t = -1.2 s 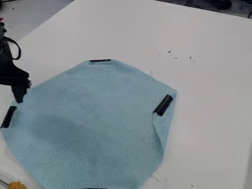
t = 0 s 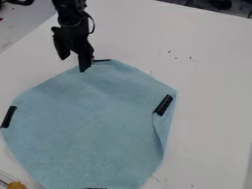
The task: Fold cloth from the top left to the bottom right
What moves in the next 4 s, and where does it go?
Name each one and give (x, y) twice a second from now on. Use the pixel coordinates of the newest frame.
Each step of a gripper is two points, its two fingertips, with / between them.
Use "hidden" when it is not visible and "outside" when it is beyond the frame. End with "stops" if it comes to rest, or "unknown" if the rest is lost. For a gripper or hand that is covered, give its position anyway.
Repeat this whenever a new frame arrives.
light blue cloth with black tabs: (90, 128) (90, 127) (90, 127) (89, 125) (88, 123) (87, 123) (86, 129) (85, 135) (83, 141)
black robot gripper: (82, 72)/(63, 59) (91, 69)/(76, 58) (100, 66)/(88, 57) (99, 64)/(90, 57) (91, 62)/(86, 59) (85, 66)/(81, 65) (83, 93)/(70, 88) (81, 120)/(60, 111) (78, 146)/(49, 135)

